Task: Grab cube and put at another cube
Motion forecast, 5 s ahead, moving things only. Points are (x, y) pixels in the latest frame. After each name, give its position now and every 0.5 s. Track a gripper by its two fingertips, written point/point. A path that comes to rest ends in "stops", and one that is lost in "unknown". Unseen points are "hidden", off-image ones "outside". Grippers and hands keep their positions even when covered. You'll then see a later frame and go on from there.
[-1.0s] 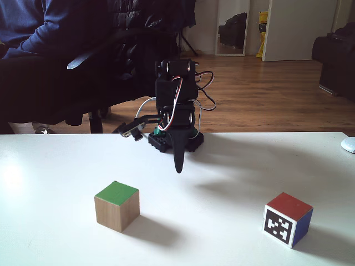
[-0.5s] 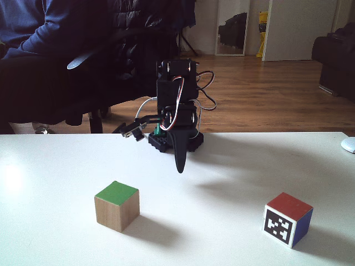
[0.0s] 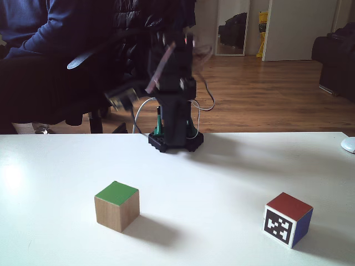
green-topped wooden cube: (117, 206) (117, 206) (117, 206) (117, 206) (126, 203) (172, 187) (218, 171) (264, 178) (284, 185) (286, 191) (286, 191)
gripper: (175, 141)/(175, 141) (156, 155)/(140, 159) (142, 181)/(114, 199) (136, 193)/(108, 213) (136, 202)/(118, 218) (146, 187)/(133, 196) (225, 168)/(227, 172) (269, 175)/(280, 183) (286, 179)/(299, 189) (286, 179)/(302, 194) (283, 169)/(309, 192)

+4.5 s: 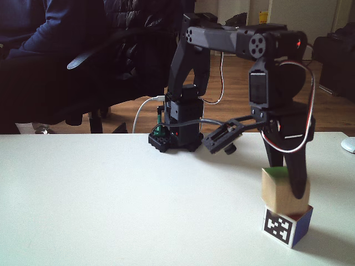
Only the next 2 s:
gripper: (286, 179)/(302, 194) (283, 169)/(309, 192) (206, 124)/(206, 103) (177, 157)/(177, 157) (168, 170)/(168, 170)

